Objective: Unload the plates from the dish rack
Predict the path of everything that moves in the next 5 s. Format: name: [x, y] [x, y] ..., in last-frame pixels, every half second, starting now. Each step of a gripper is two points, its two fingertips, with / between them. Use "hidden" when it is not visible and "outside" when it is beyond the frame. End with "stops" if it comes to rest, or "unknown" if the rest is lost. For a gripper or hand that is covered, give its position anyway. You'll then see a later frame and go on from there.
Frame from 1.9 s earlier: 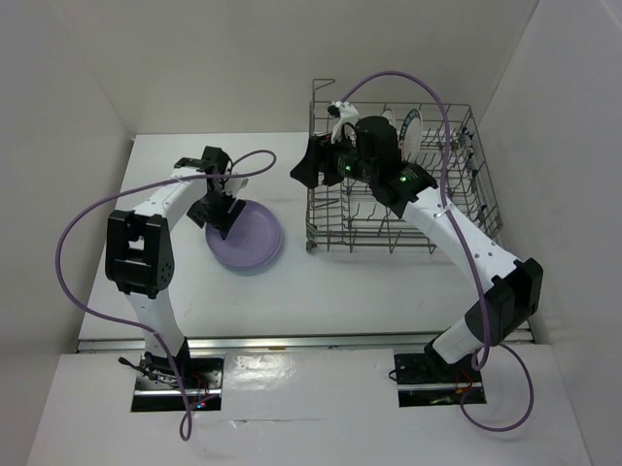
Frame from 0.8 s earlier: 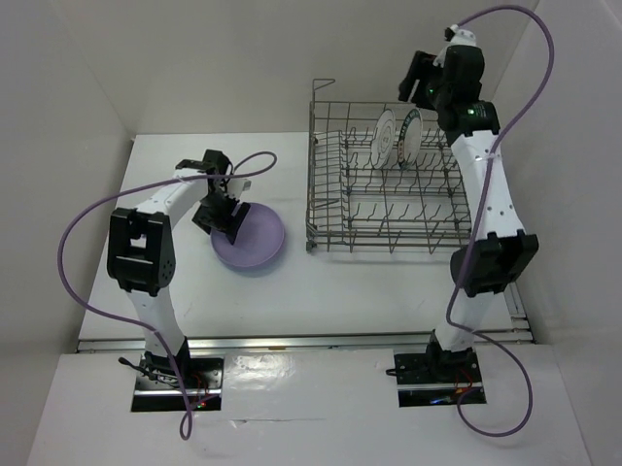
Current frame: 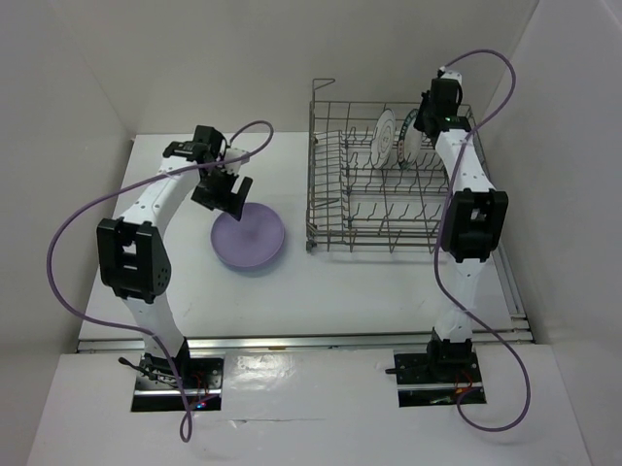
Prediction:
plate with green lettered rim: [410, 137] [409, 140] hidden [426, 75] [360, 129] [296, 178] [280, 189] [228, 173] [180, 181] [184, 194] [186, 204]
robot's left gripper: [214, 209]/[240, 218] [215, 191]/[241, 201] [217, 192]/[242, 202] [219, 190]/[244, 199] [253, 176]/[270, 184] [253, 177]/[271, 183] [259, 189]/[259, 189] [204, 167]/[204, 167] [163, 189]/[163, 189] [167, 208]/[167, 208] [168, 219]/[172, 214]
robot's right gripper: [420, 123]/[422, 124] [425, 122]/[426, 122] [428, 114]/[429, 114] [456, 62]/[456, 62] [399, 106]/[400, 106] [318, 158]/[318, 158] [305, 167]/[306, 167] [293, 153]/[306, 148] [300, 154]/[315, 148] [306, 160]/[323, 153] [314, 159]/[335, 153]

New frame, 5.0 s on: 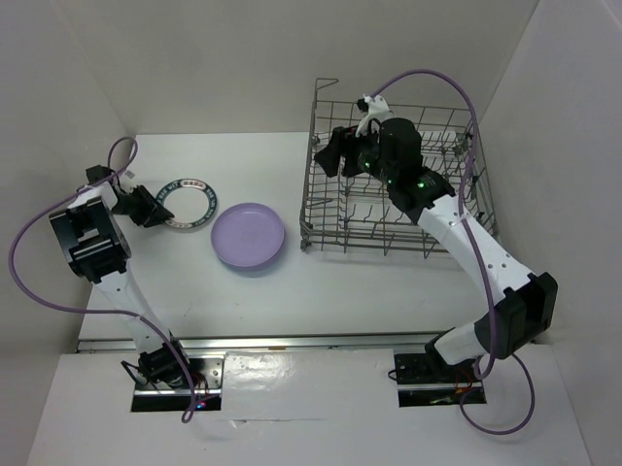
white plate with thin ring pattern: [384, 142] [384, 142] [383, 144] hidden [331, 110] [283, 163] [259, 183] [229, 169] [186, 179] [184, 188] [185, 196]
robot's left gripper: [168, 221]/[172, 215] [162, 224]/[174, 212] [144, 231]/[161, 219] [144, 222]/[164, 213] [155, 187]/[177, 182] [229, 176]/[244, 180] [241, 185]/[241, 185] [211, 174]/[212, 174] [169, 187]/[170, 186] [168, 197]/[169, 196] [168, 207]/[175, 202]
robot's right gripper: [315, 156]/[337, 150] [366, 104]/[398, 108] [384, 143]/[388, 143] [394, 115]/[397, 115] [372, 84]/[375, 84] [282, 177]/[283, 177] [267, 185]/[268, 185] [259, 166]/[270, 163] [278, 146]/[295, 140] [287, 158]/[304, 151] [292, 157]/[310, 149]

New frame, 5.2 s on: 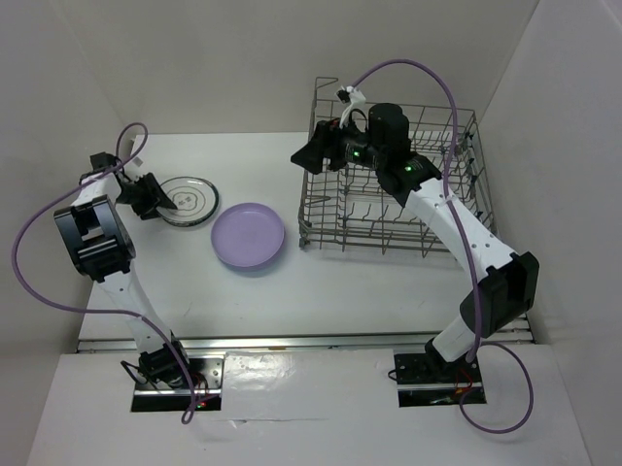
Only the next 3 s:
plate with green lettered rim: [188, 202] [181, 207] [175, 210] stops
white plate with thin ring pattern: [187, 200] [180, 205] [175, 209] stops
robot's left gripper: [165, 215]/[175, 207] [155, 215]/[170, 209] [144, 222]/[167, 216] [133, 210]/[158, 205] [101, 177]/[134, 180] [98, 241]/[139, 246] [98, 307]/[142, 304]
robot's right gripper: [292, 158]/[310, 150] [287, 161]/[306, 153] [288, 159]/[306, 150] [295, 159]/[316, 151] [351, 187]/[385, 185] [407, 235]/[441, 242] [412, 260]/[443, 264]

